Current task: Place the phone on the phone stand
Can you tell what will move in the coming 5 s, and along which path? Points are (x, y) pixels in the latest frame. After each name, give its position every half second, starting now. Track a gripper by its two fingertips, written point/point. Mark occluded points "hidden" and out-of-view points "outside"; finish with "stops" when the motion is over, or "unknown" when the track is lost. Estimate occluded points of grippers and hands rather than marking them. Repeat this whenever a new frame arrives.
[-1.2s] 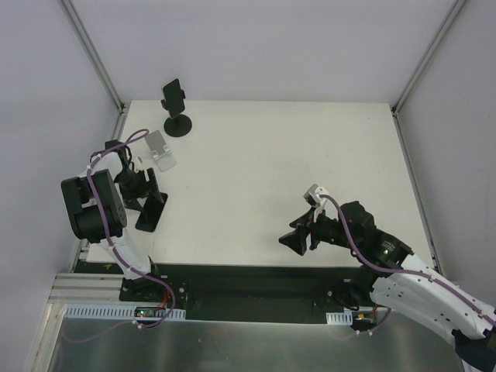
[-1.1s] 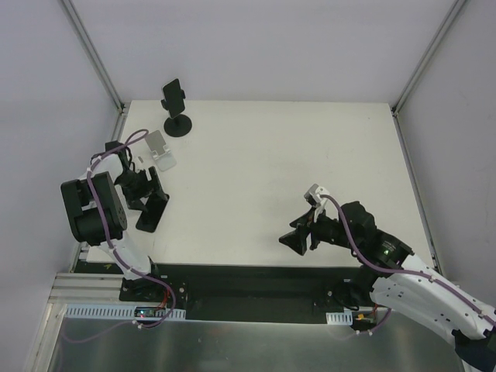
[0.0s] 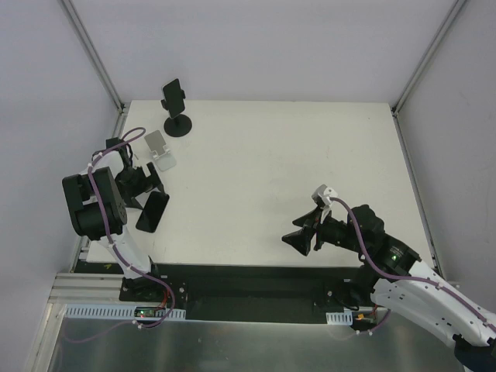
black phone: (153, 212) (153, 213) (154, 214) (155, 215) (174, 213) (193, 212) (217, 215) (228, 213) (231, 216) (241, 212) (238, 206)
robot's left gripper: (142, 206)/(164, 194) (149, 214)/(174, 204) (140, 207)/(166, 201) (143, 209)/(168, 207) (151, 209)/(167, 208) (174, 205)/(188, 198) (210, 208)/(225, 198) (222, 208)/(236, 197) (215, 197)/(232, 188) (222, 207)/(237, 204) (221, 204)/(237, 195)
robot's right gripper: (283, 237)/(293, 223) (284, 239)/(294, 224) (286, 240)/(296, 225) (288, 241)/(298, 225) (286, 237)/(298, 226) (265, 231)/(280, 225) (230, 222)/(245, 215) (231, 219)/(235, 217) (235, 226)/(236, 225) (249, 219)/(249, 219) (239, 216)/(239, 216)

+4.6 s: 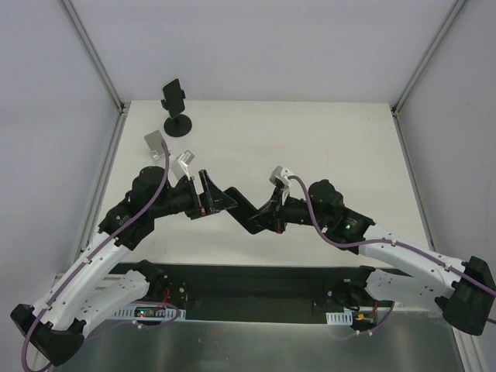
black phone: (244, 210) (236, 205) (233, 203) (233, 201) (198, 164) (156, 151) (153, 145) (154, 142) stops
robot's left gripper: (221, 207)/(236, 202) (219, 203)/(236, 193) (215, 194)/(235, 185) (219, 189)/(232, 184) (182, 158)/(202, 152) (137, 140)/(156, 132) (135, 128)/(153, 121) (136, 128)/(153, 121) (138, 133)/(154, 125) (138, 133)/(154, 125) (137, 136)/(160, 123)
robot's right gripper: (248, 218)/(248, 218) (239, 213)/(239, 212) (237, 211)/(238, 210) (234, 211)/(237, 208) (254, 203)/(276, 188) (280, 211)/(302, 200) (288, 212)/(312, 202) stops

